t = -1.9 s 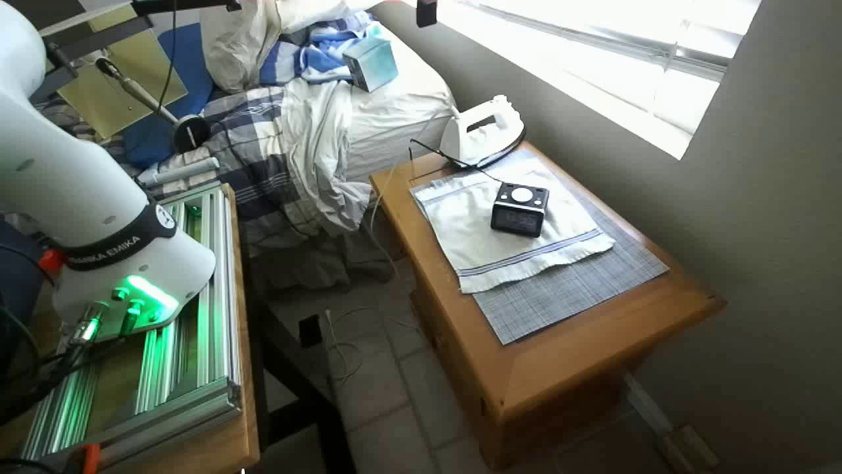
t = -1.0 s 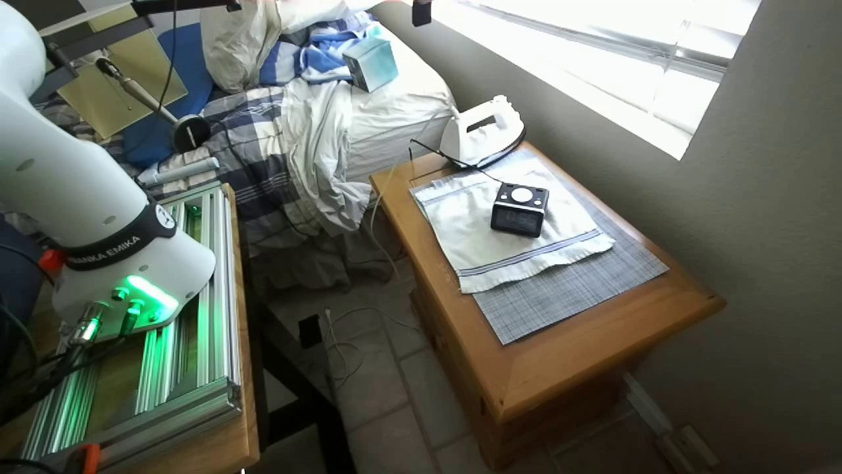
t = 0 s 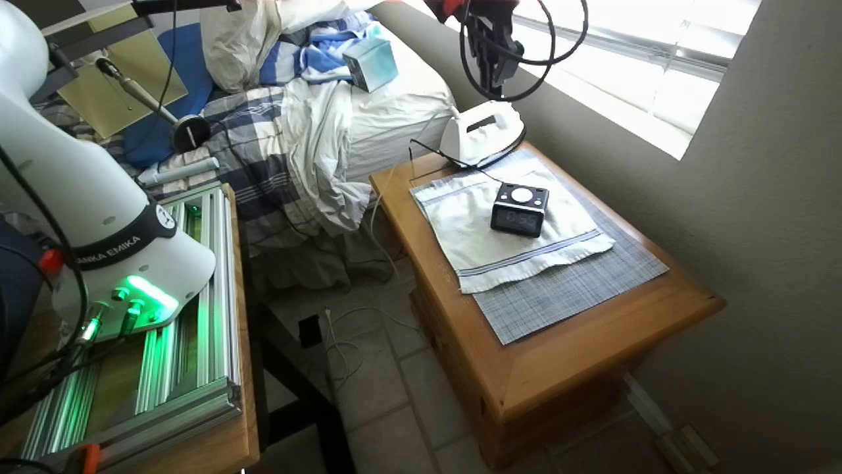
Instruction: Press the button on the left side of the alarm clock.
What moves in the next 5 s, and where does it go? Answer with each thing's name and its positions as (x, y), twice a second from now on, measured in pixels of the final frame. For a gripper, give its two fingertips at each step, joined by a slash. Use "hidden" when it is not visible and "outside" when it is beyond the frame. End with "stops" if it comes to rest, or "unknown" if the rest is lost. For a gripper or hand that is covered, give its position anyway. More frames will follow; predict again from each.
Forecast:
gripper: (494, 98)/(487, 89) (496, 118)/(496, 118) (496, 118)/(496, 117) (494, 146)/(494, 146) (507, 174)/(507, 174) (511, 182)/(511, 182) (504, 185)/(504, 184) (507, 189)/(507, 189) stops

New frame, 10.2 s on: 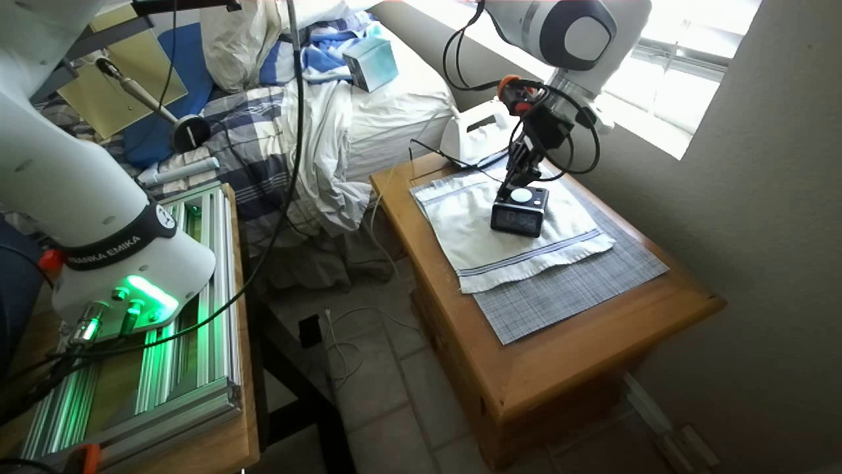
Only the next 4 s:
gripper: (501, 196)/(501, 196) (501, 197)/(500, 197) (500, 197)/(500, 197) (502, 198)/(502, 197) (510, 205)/(510, 205) (520, 195)/(520, 195) (530, 166)/(519, 152) (532, 145)/(492, 118) (540, 144)/(490, 116)

